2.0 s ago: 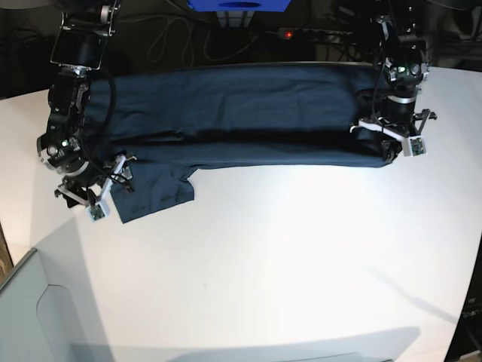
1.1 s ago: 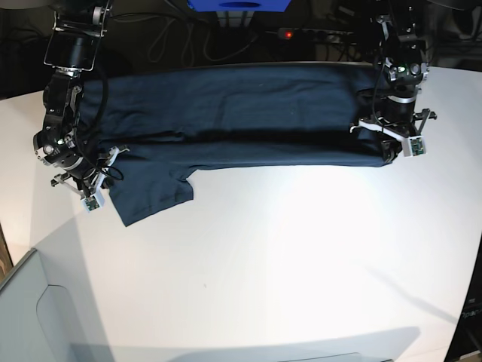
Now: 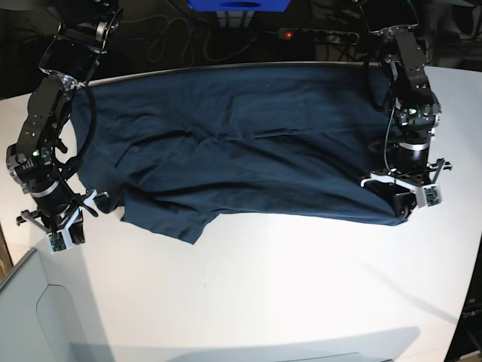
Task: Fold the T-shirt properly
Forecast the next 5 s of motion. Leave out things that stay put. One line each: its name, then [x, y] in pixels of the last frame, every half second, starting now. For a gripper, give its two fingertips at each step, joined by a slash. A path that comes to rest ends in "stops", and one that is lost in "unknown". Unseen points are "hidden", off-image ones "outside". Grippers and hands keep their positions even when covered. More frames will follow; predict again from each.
dark blue T-shirt: [236, 143] [237, 142] [237, 142] [238, 141] [238, 141] [235, 142] [235, 146] [236, 137] [236, 124] [235, 123] [233, 121]
robot's left gripper: [413, 217]/[411, 217] [405, 195]/[403, 196] [404, 194]/[403, 194] [403, 194]/[402, 195] [401, 189]/[399, 190] [401, 191]/[399, 192] [405, 207]/[404, 207] [406, 202]/[404, 202] [406, 172]/[404, 173] [402, 154]/[401, 154] [401, 152]/[400, 152]
robot's right gripper: [72, 246]/[71, 247] [109, 233]/[92, 240] [127, 196]/[97, 208] [132, 188]/[103, 199] [128, 211]/[106, 218] [108, 225]/[106, 226] [100, 238]/[98, 239] [89, 221]/[87, 222] [96, 189]/[94, 190] [92, 169]/[90, 170] [92, 159]/[90, 160]

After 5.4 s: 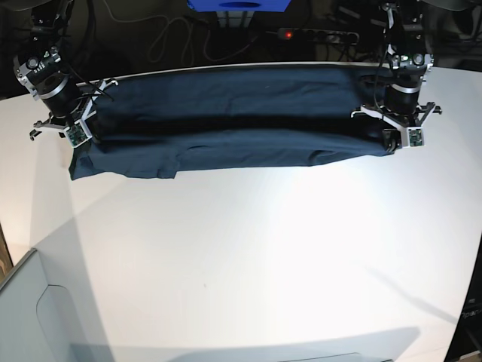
robot's left gripper: [401, 152]/[399, 153] [404, 151]/[395, 151] [413, 159]/[390, 161] [411, 148]/[392, 155] [401, 151]/[400, 151] [405, 139]/[404, 139] [401, 117]/[401, 117] [417, 122]/[407, 125] [410, 123]/[400, 126] [356, 78]/[346, 79] [389, 98]/[379, 101]

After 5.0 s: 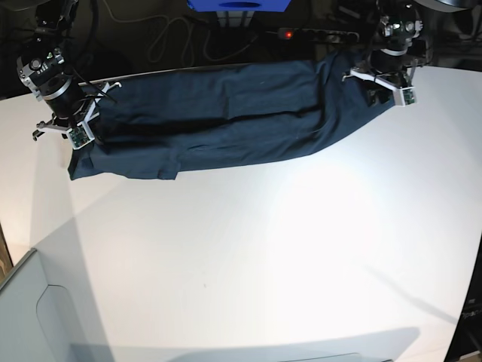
dark blue T-shirt: [230, 115] [240, 123] [238, 127] [240, 127] [240, 127] [240, 127] [240, 127] [240, 127] [242, 129] [246, 132] [248, 134]
robot's left gripper: [389, 98]/[379, 101] [398, 137]/[389, 140] [421, 172]/[410, 175] [413, 118]/[395, 123] [408, 119]/[391, 125] [402, 117]/[393, 120] [402, 125]/[400, 126] [409, 138]/[408, 138] [435, 208]/[434, 208] [430, 233]/[429, 233] [437, 194]/[436, 194]
robot's right gripper: [92, 150]/[90, 151] [92, 151]/[90, 152] [92, 155]/[90, 156] [92, 155]/[90, 156] [92, 156]/[90, 157] [91, 160]/[89, 161] [91, 162]/[89, 163] [91, 162]/[89, 163] [83, 196]/[81, 197] [78, 213]/[76, 214] [90, 171]/[88, 172]

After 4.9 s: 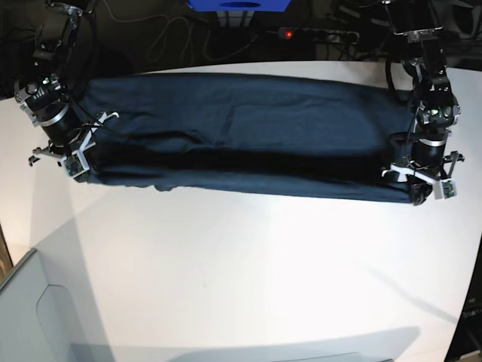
dark blue T-shirt: [249, 135] [244, 129] [240, 124] [240, 121] [240, 121] [240, 121] stops
robot's left gripper: [428, 203]/[427, 203] [428, 164]/[427, 164] [423, 146]/[422, 147] [421, 140]/[420, 140] [418, 133]/[417, 133] [425, 131]/[414, 134] [449, 134]/[429, 142] [436, 125]/[417, 133] [431, 126]/[411, 135] [416, 128]/[396, 135] [409, 130]/[403, 132]
robot's right gripper: [88, 181]/[85, 182] [95, 151]/[93, 152] [89, 134]/[87, 135] [88, 117]/[86, 118] [92, 115]/[70, 126] [88, 134]/[57, 147] [114, 125]/[88, 135] [115, 133]/[90, 143] [115, 135]/[90, 145] stops

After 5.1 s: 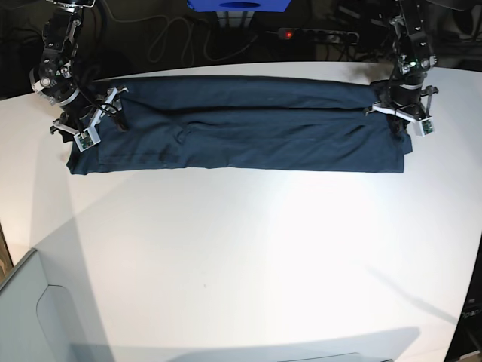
dark blue T-shirt: [239, 124] [225, 126] [200, 126] [189, 124] [187, 124] [187, 124] [187, 124] [187, 124] [187, 124] [189, 127] [194, 128]
robot's left gripper: [408, 131]/[405, 132] [392, 156]/[389, 157] [256, 150]/[252, 149] [229, 139]/[225, 138] [211, 137]/[207, 135] [222, 153]/[203, 144] [240, 136]/[222, 127] [226, 144]/[208, 133] [341, 175]/[322, 173] [349, 141]/[332, 142] [346, 130]/[329, 131]
robot's right gripper: [116, 138]/[91, 149] [114, 143]/[88, 154] [112, 147]/[87, 158] [112, 147]/[87, 158] [110, 148]/[85, 159] [110, 148]/[85, 159] [111, 148]/[86, 159] [91, 157]/[61, 166] [85, 142]/[56, 145] [91, 147]/[68, 149] [88, 155]/[85, 155]

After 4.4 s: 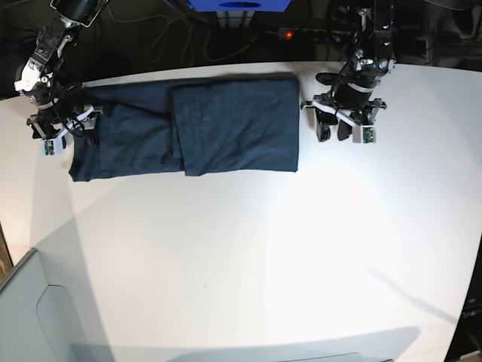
dark blue T-shirt: [188, 127] [194, 128] [195, 129] [219, 129] [239, 129] [243, 128] [244, 127] [243, 126] stops
robot's left gripper: [350, 143]/[333, 145] [346, 130]/[329, 131] [339, 129]/[322, 130] [328, 135]/[311, 135] [328, 135]/[311, 135] [328, 135]/[311, 135] [329, 135]/[312, 135] [329, 134]/[312, 134] [359, 133]/[342, 134] [403, 135]/[387, 139] [404, 135]/[387, 140]
robot's right gripper: [89, 145]/[61, 146] [88, 154]/[86, 155] [88, 167]/[85, 168] [185, 166]/[182, 168] [259, 154]/[257, 156] [277, 151]/[275, 154] [259, 146]/[258, 149] [271, 141]/[262, 157] [253, 142]/[235, 167] [234, 149]/[224, 161] [265, 120]/[264, 121]

